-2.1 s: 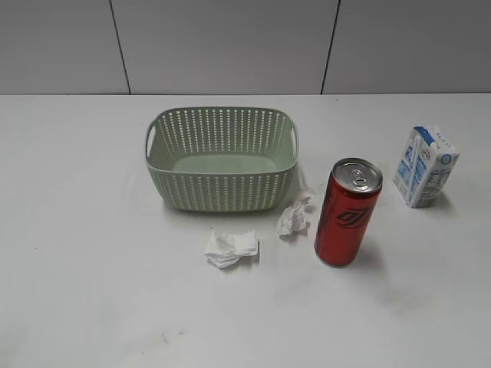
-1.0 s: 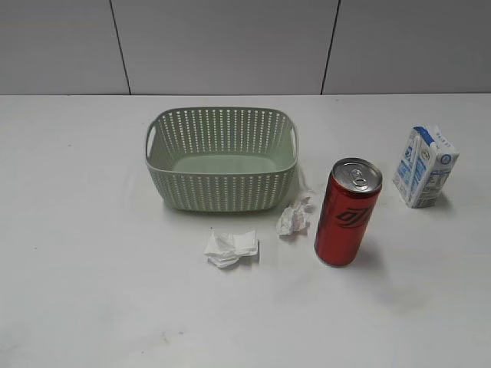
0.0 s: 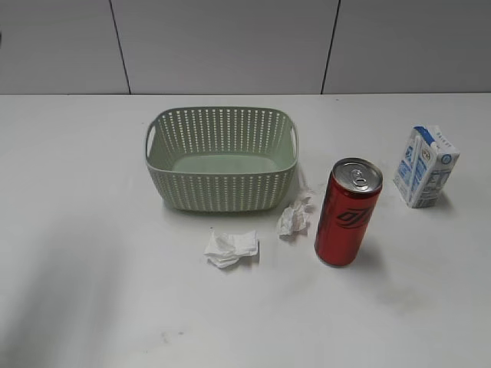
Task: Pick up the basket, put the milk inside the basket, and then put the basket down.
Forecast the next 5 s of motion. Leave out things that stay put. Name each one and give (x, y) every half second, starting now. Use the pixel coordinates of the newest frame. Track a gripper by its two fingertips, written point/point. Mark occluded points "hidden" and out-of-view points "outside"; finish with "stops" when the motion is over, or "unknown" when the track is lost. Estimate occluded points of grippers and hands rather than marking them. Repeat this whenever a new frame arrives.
green perforated basket: (222, 159) (222, 159) (222, 159) (222, 159) (222, 154) (223, 146) (222, 139) (203, 131) (140, 190) (161, 238) (172, 253)
robot's left gripper: outside (73, 75)/(115, 83) (115, 129)/(157, 134) (134, 161)/(172, 162) (148, 155)/(170, 155) (160, 154)/(161, 154) (157, 140)/(157, 140) (124, 130)/(124, 130) (45, 192)/(46, 192) (66, 256)/(66, 256) (84, 251)/(84, 251)

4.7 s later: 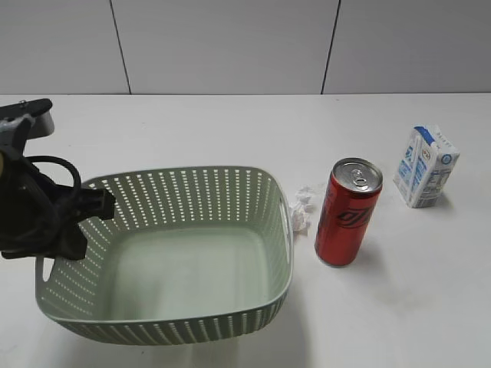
green perforated basket: (169, 255) (173, 252) (173, 253) (172, 256) (173, 255) (170, 257) (164, 265) (160, 272) stops
robot's left gripper: (78, 251)/(78, 251) (85, 250)/(85, 250) (85, 249)/(86, 249) (83, 251)/(84, 251) (85, 249)/(86, 249) (83, 247)/(83, 247) (77, 254)/(77, 254) (70, 262)/(70, 262) stops
robot's right gripper: outside outside outside (459, 133)/(479, 129) (463, 141)/(464, 141) (471, 93)/outside outside outside outside outside outside

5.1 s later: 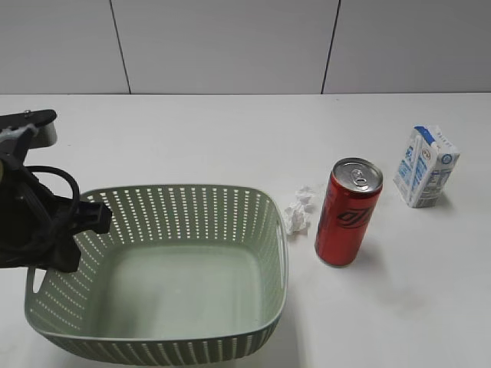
green perforated basket: (160, 274) (162, 272) (165, 266) (168, 260) (168, 260) (168, 268) (177, 261) (174, 258) (168, 255) (165, 268) (161, 276)
blue and white milk carton: (426, 166) (426, 166) (426, 166) (427, 166) (434, 159) (467, 90) (344, 91) (271, 157) (215, 242) (205, 267) (201, 271)
robot's left gripper: (71, 263)/(72, 263) (72, 262)/(73, 262) (77, 256)/(77, 256) (81, 251)/(81, 251) (81, 250)/(82, 250) (81, 256)/(81, 256) (94, 255)/(95, 255) (86, 250)/(87, 250) (85, 249)/(86, 249) (82, 257)/(82, 257) (76, 265)/(76, 265)
robot's right gripper: outside (476, 110)/outside (421, 145)/(461, 142) (411, 170)/(445, 168) (423, 165)/(444, 164) (460, 95)/(484, 93) (351, 56)/(380, 48) (184, 210)/(213, 192) (192, 258)/(215, 239) (178, 262)/(221, 225) (238, 139)/(285, 117)

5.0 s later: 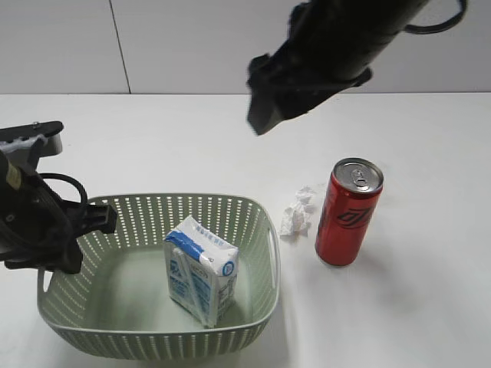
green perforated basket: (161, 277) (160, 278) (159, 279) (158, 280) (158, 280) (159, 219) (192, 156) (219, 146) (225, 148) stops
blue and white milk carton: (201, 271) (200, 272) (199, 274) (199, 274) (199, 274) (197, 213) (224, 151) (244, 139) (249, 140) stops
robot's left gripper: (75, 265)/(76, 265) (75, 267)/(76, 267) (72, 269)/(73, 269) (72, 269)/(73, 269) (72, 269)/(73, 269) (74, 232)/(75, 231) (111, 145)/(112, 145) (154, 139)/(155, 139) (158, 142)/(175, 141) (123, 115)/(165, 112) (3, 83)/(52, 82)
robot's right gripper: (255, 129)/(302, 109) (459, 88)/outside outside outside outside outside stops

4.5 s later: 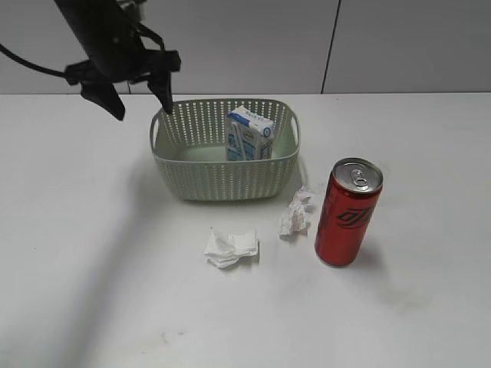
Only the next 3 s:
robot's left gripper: (126, 118)/(168, 116) (9, 83)/(58, 81) outside outside outside outside outside

